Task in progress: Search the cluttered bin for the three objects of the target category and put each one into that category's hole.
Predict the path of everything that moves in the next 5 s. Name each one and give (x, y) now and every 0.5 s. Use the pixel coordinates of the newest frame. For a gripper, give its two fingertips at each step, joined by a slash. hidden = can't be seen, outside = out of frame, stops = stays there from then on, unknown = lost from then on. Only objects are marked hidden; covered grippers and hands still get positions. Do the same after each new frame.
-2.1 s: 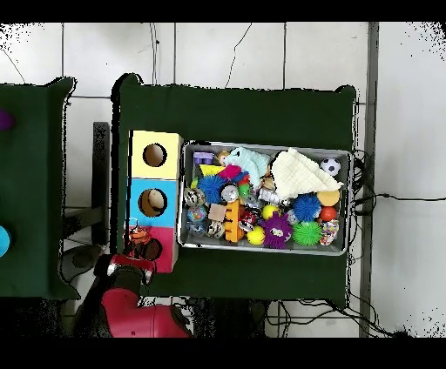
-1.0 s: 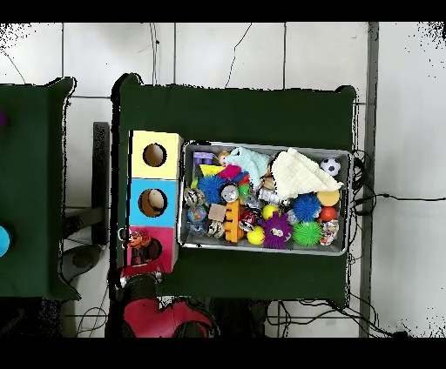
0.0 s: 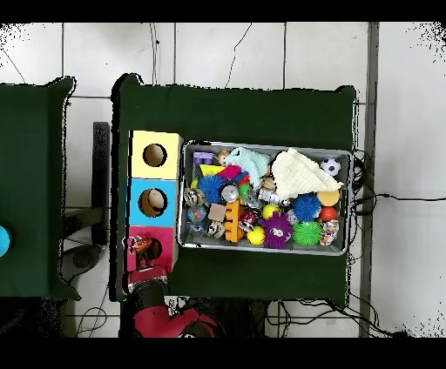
orange plush tiger keychain: (141, 244) (153, 250) (158, 259) (146, 266) (139, 268) (145, 264) (151, 259) (151, 258) (158, 251) (171, 249) (171, 249)
gripper: (144, 248)/(144, 248) (161, 256)/(161, 256) (166, 263)/(166, 263) (150, 270)/(150, 270) (143, 271)/(143, 271) (150, 266)/(150, 266) (154, 263)/(154, 263) (154, 262)/(154, 262) (162, 257)/(162, 257) (172, 256)/(172, 256) (156, 262)/(156, 262)

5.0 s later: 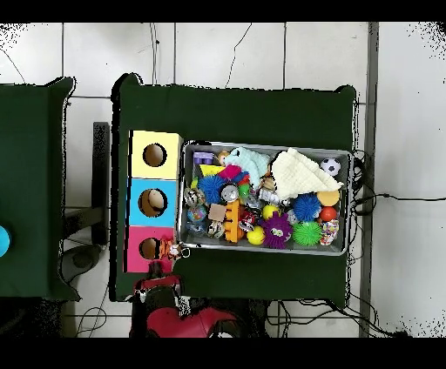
gripper: (156, 262)/(156, 262) (152, 263)/(152, 263) (152, 262)/(152, 262) (152, 263)/(152, 263) (144, 273)/(144, 273) (141, 293)/(141, 293) (148, 301)/(148, 301) (152, 305)/(152, 305) (159, 310)/(159, 310) (169, 310)/(169, 310) (174, 315)/(174, 315)

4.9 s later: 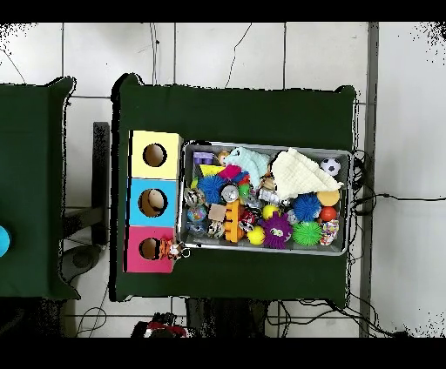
gripper: (172, 313)/(172, 313) (181, 315)/(181, 315) (185, 308)/(185, 308) (186, 298)/(186, 298) (183, 293)/(183, 293) (180, 290)/(180, 290) (179, 289)/(179, 289) (178, 290)/(178, 290) (178, 288)/(178, 288) (182, 275)/(182, 275) (182, 267)/(182, 267)

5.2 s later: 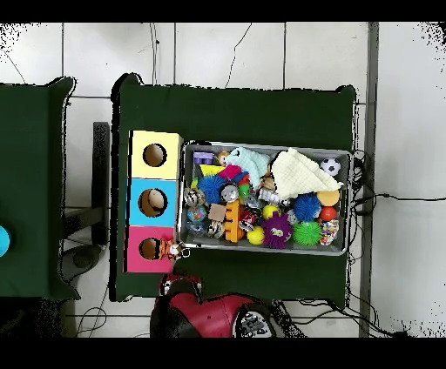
gripper: (181, 267)/(181, 267) (180, 269)/(180, 269) (180, 270)/(180, 270) (180, 271)/(180, 271) (179, 271)/(179, 271) (178, 271)/(178, 271) (177, 271)/(177, 271) (169, 276)/(169, 276) (155, 285)/(155, 285) (152, 289)/(152, 289) (169, 281)/(169, 281)

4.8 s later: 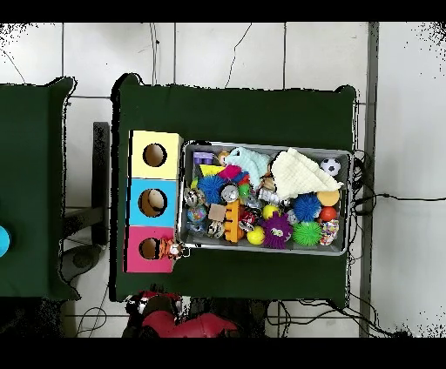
gripper: (160, 284)/(160, 284) (180, 281)/(180, 281) (186, 278)/(186, 278) (189, 275)/(189, 275) (190, 258)/(190, 258) (194, 237)/(194, 237) (195, 227)/(195, 227) (194, 232)/(194, 232) (186, 244)/(186, 244) (183, 257)/(183, 257) (199, 254)/(199, 254)

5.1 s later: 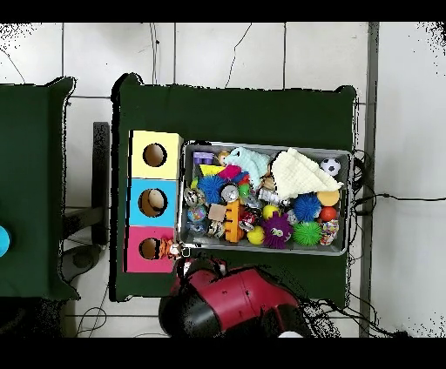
gripper: (207, 252)/(207, 252) (208, 251)/(208, 251) (192, 256)/(192, 256) (192, 260)/(192, 260) (192, 259)/(192, 259) (185, 261)/(185, 261) (179, 268)/(179, 268) (178, 270)/(178, 270) (179, 270)/(179, 270) (182, 271)/(182, 271) (189, 262)/(189, 262)

